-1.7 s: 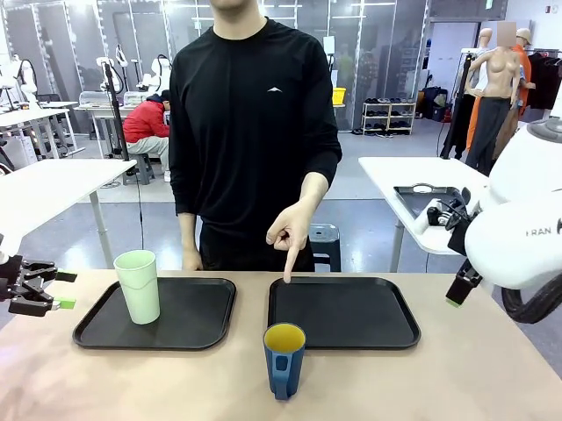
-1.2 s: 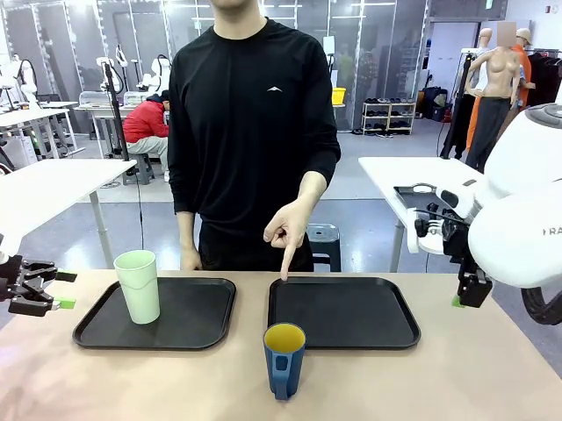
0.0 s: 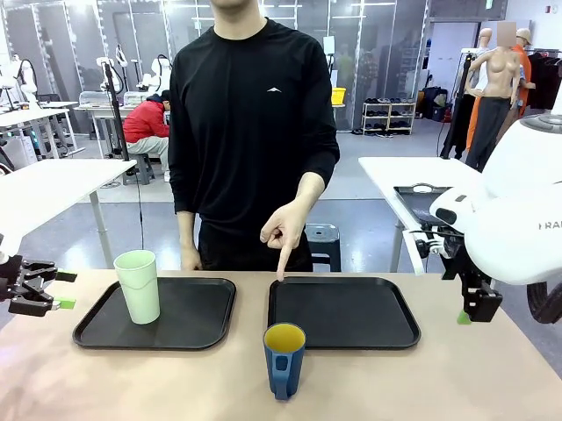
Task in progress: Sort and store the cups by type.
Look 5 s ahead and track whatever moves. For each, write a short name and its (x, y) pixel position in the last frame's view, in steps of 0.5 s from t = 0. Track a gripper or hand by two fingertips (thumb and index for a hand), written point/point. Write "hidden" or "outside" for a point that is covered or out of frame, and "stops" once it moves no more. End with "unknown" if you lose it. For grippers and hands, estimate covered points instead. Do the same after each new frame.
robot's right gripper: (448, 283)/(462, 322) (427, 314)/(444, 351) (387, 310)/(400, 348) (365, 335)/(382, 376) (351, 331)/(364, 368) (354, 332)/(367, 369) (335, 338)/(349, 374) (317, 341)/(332, 377) (300, 342)/(316, 378) (287, 344)/(302, 379) (280, 343)/(295, 378)

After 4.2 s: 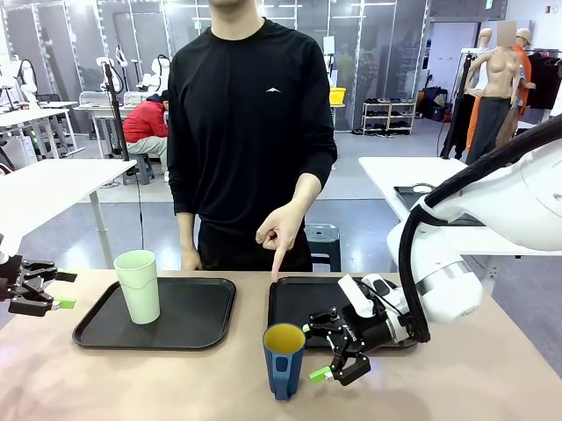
blue mug with yellow interior: (284, 360) (281, 359) (279, 358) (278, 358) (278, 358) (278, 358) (282, 350) (289, 338) (308, 314) (335, 282) (349, 265)
hand on the right: (259, 241)/(274, 281) (259, 241)/(274, 280) (258, 240)/(273, 278) (258, 241)/(273, 279) (259, 242)/(274, 280) (259, 243)/(274, 282) (277, 249)/(290, 278) (306, 258)/(318, 270) (318, 265)/(328, 271) (317, 269)/(327, 277) (315, 271)/(324, 279)
robot's right gripper: (294, 342)/(310, 378) (283, 344)/(299, 379) (277, 343)/(292, 378) (270, 341)/(284, 375) (266, 345)/(281, 379) (263, 345)/(277, 376) (261, 353)/(270, 374) (265, 342)/(276, 368) (292, 300)/(302, 323) (323, 267)/(331, 288) (333, 257)/(339, 276)

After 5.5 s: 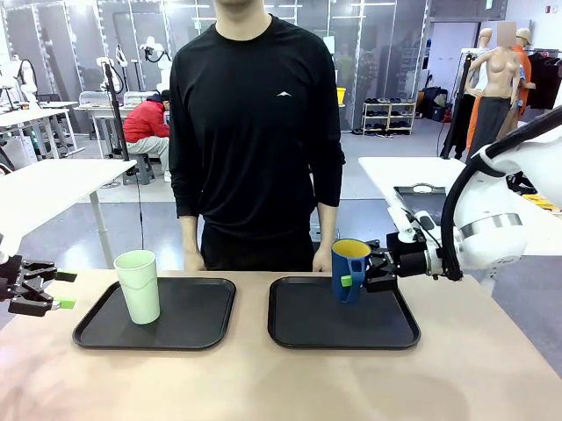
blue mug with yellow interior: (350, 270) (345, 286) (343, 293) stops
hand on the left: (204, 273)/(196, 284) (202, 275)/(195, 286) (203, 275)/(195, 286) (203, 275)/(195, 286) (203, 274)/(195, 286) (203, 274)/(195, 285) (203, 273)/(195, 284) (201, 273)/(194, 284) (197, 273)/(190, 284) (192, 273)/(185, 284) (189, 273)/(182, 283)
hand on the right: (315, 271)/(323, 279) (313, 272)/(321, 280) (313, 272)/(321, 280) (313, 272)/(321, 280) (313, 272)/(321, 280) (313, 272)/(320, 280) (312, 271)/(320, 279) (311, 272)/(319, 280) (307, 273)/(315, 281) (300, 273)/(308, 282) (296, 273)/(304, 282)
robot's right gripper: (336, 263)/(341, 281) (333, 278)/(336, 296) (333, 284)/(334, 301) (332, 287)/(332, 305) (337, 287)/(337, 308) (345, 286)/(345, 307) (356, 290)/(357, 311) (383, 291)/(385, 312) (403, 289)/(403, 311) stops

